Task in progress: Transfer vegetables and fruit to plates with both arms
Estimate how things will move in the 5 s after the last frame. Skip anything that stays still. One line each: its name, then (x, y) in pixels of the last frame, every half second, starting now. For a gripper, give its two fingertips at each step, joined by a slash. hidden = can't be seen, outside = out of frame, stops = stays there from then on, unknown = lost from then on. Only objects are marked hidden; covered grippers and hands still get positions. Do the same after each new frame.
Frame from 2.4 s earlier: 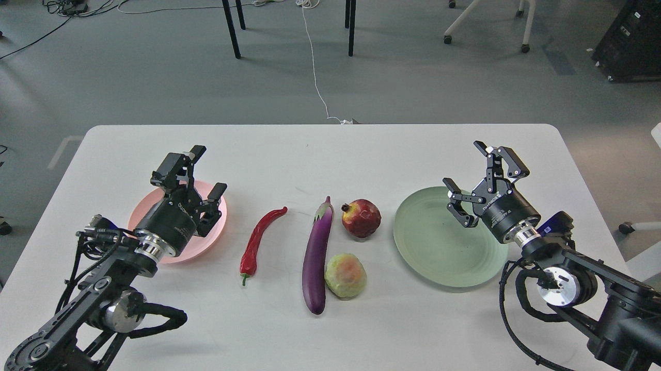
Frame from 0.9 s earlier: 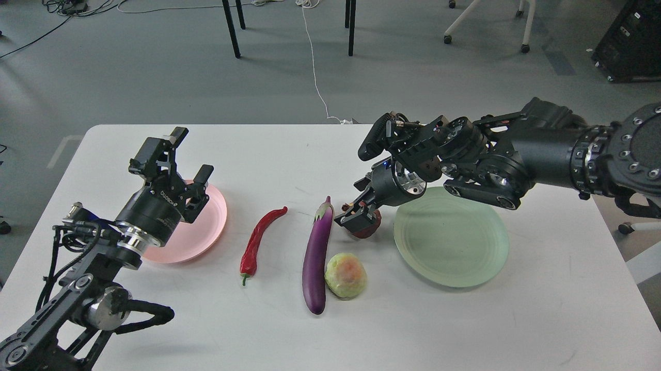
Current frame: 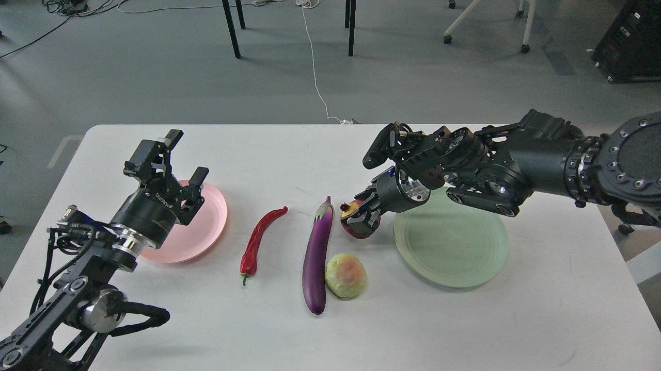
red pomegranate: (360, 220) (416, 191) (447, 201) (442, 206) stops
yellow-green peach: (346, 275) (346, 275) (346, 275) (346, 275) (346, 275) (346, 275) (369, 262) (433, 226) (433, 241) (434, 247) (434, 247)
robot's left gripper: (183, 133)/(209, 168) (184, 134)/(210, 169) (186, 135)/(212, 170) (186, 135)/(211, 170) (184, 136)/(210, 170) (184, 135)/(210, 170) (183, 135)/(209, 170) (186, 136)/(211, 171) (185, 135)/(211, 170) (178, 124)/(203, 159) (278, 173)/(255, 176)
robot's right gripper: (347, 221)/(356, 207) (415, 169)/(427, 156) (439, 212)/(463, 190) (385, 202)/(407, 176) (341, 269)/(358, 237) (334, 284)/(345, 260) (349, 247)/(358, 231) (426, 219)/(436, 203) (435, 248)/(454, 220) (399, 113)/(413, 136) (500, 120)/(467, 157)

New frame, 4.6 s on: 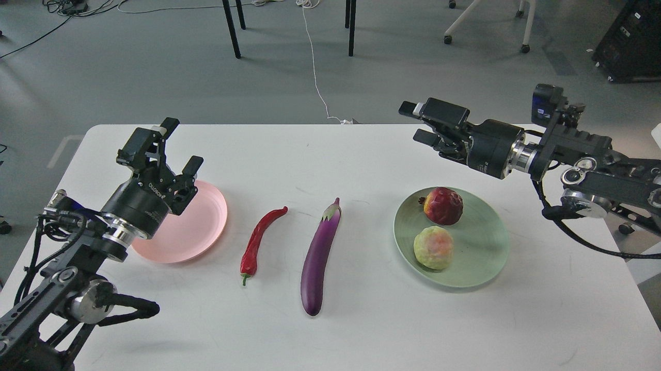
red chili pepper: (257, 241) (257, 241) (257, 241) (257, 241) (251, 240) (214, 217) (169, 209) (161, 208) stops
robot's left gripper: (179, 120)/(204, 156) (282, 184)/(255, 178) (268, 227)/(243, 204) (266, 240)/(247, 222) (260, 235)/(257, 233) (237, 209)/(233, 207) (178, 201)/(156, 191) (232, 192)/(207, 176) (329, 233)/(298, 212) (325, 266)/(293, 246) (328, 267)/(321, 263)
robot's right gripper: (411, 97)/(417, 130) (501, 127)/(469, 162) (504, 134)/(472, 170) (502, 136)/(471, 171) stops

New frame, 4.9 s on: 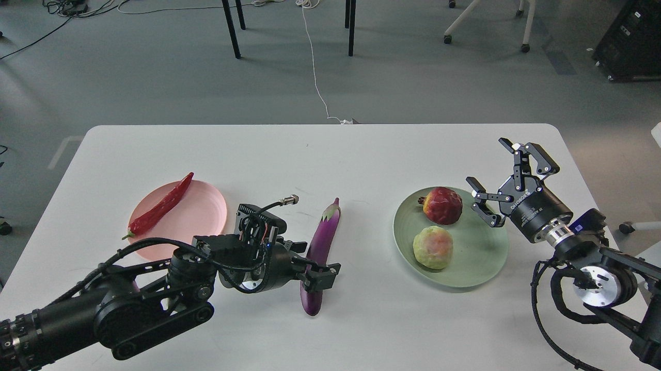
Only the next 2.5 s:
purple eggplant: (319, 258) (322, 248) (240, 232) (184, 223) (162, 218) (172, 220)
robot's left gripper: (332, 267)/(317, 258) (321, 259)/(318, 258) (228, 229)/(224, 227) (193, 238)/(165, 227) (185, 229)/(152, 215) (247, 113)/(241, 143)

